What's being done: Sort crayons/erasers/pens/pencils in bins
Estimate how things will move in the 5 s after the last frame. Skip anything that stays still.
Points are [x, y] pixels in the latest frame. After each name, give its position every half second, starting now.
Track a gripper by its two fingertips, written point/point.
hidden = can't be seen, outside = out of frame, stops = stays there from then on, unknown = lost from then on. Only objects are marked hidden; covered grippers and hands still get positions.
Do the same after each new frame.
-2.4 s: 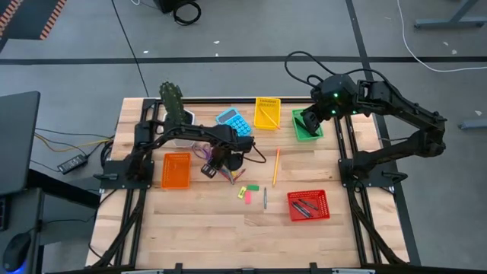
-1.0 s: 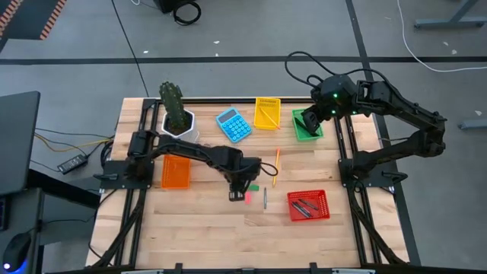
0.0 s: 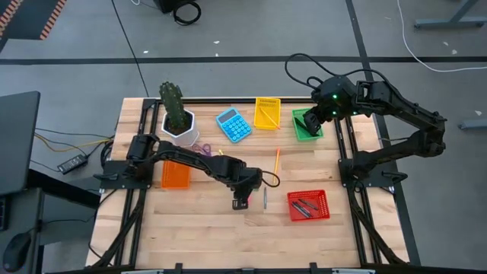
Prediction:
robot's left gripper: [246, 189]/[246, 194] [241, 189]/[242, 194] [241, 188]/[243, 193] [241, 192]/[243, 196] [241, 191]/[242, 195] [241, 188]/[243, 193] [240, 188]/[243, 192] [236, 184]/[243, 191] [237, 186]/[243, 192] [235, 189]/[240, 197] [235, 191]/[239, 197]

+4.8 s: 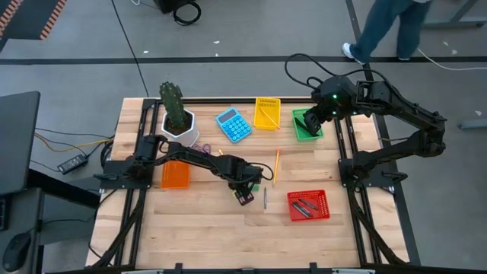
robot's left gripper: [235, 190]/[239, 197] [235, 192]/[238, 197] [237, 193]/[239, 195] [237, 194]/[239, 197] [238, 198]/[238, 199] [230, 198]/[235, 205] [229, 196]/[235, 204] [242, 202]/[248, 208] [229, 194]/[234, 200] stops
robot's right gripper: [303, 116]/[306, 113] [304, 117]/[307, 114] [306, 118]/[308, 115] [306, 118]/[309, 115] [306, 118]/[309, 115] [306, 118]/[309, 115] [306, 118]/[309, 115] [306, 118]/[309, 116] [313, 124]/[316, 122] stops

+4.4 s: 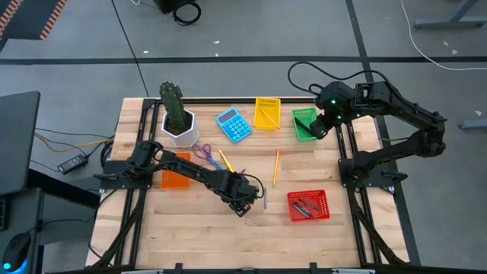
robot's left gripper: [230, 196]/[235, 201] [231, 196]/[237, 201] [233, 198]/[238, 204] [233, 199]/[238, 205] [234, 201]/[236, 204] [238, 203]/[241, 206] [239, 199]/[242, 202] [219, 192]/[220, 196] [206, 181]/[207, 184] [196, 165]/[198, 168] [175, 168]/[177, 171]

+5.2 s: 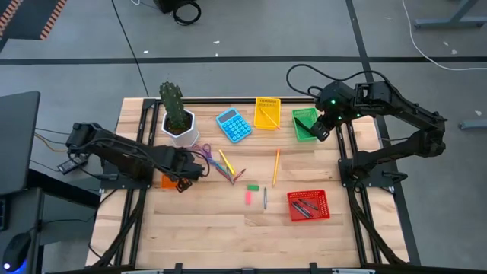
robot's left gripper: [174, 169]/[176, 172] [173, 173]/[174, 174] [175, 174]/[176, 176] [200, 162]/[200, 163] [228, 167]/[230, 169] [230, 171]/[231, 172] [213, 184]/[214, 184] [212, 195]/[212, 195] [211, 201]/[211, 201] stops
robot's right gripper: [314, 125]/[317, 123] [314, 126]/[317, 123] [314, 126]/[317, 123] [310, 126]/[313, 124] [310, 129]/[312, 126] [279, 163]/[281, 158] [260, 181]/[260, 173] [253, 192]/[252, 184] [255, 190]/[254, 183] stops

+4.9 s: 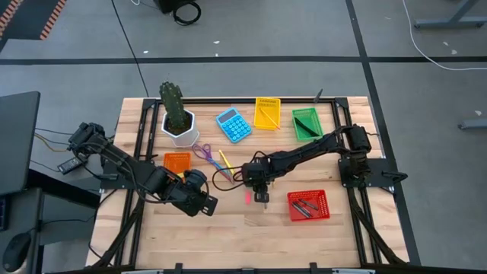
green eraser: [253, 187] [253, 183] [253, 178] [253, 176] [251, 178] [249, 179] [248, 179] [248, 178] [247, 178] [247, 178] [244, 172]
robot's left gripper: [210, 201]/[211, 201] [210, 201]/[211, 201] [220, 185]/[221, 187] [234, 166]/[236, 179] [245, 166]/[244, 184] [245, 170]/[244, 185] [245, 173]/[244, 182] [246, 173]/[245, 183] [248, 172]/[247, 179] [247, 175]/[247, 177] [241, 171]/[242, 172]
robot's right gripper: [256, 190]/[256, 183] [253, 184]/[253, 181] [252, 173]/[252, 169] [258, 181]/[257, 179] [253, 181]/[253, 179] [253, 181]/[252, 179] [253, 181]/[252, 179] [251, 180]/[251, 179] [251, 180]/[251, 179] [251, 180]/[251, 179] [249, 170]/[249, 168]

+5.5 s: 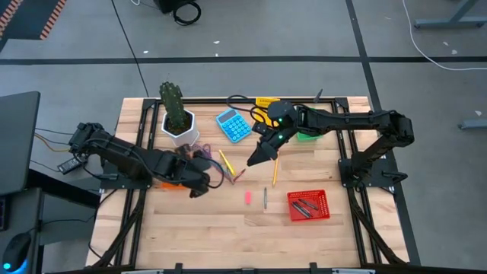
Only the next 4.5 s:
robot's left gripper: [203, 167]/[203, 168] [182, 169]/[182, 170] [169, 174]/[170, 175] [178, 172]/[179, 173] [183, 165]/[184, 166] [183, 168]/[184, 169] [182, 169]/[185, 171] [177, 166]/[183, 172] [175, 166]/[182, 172] [177, 162]/[185, 167]

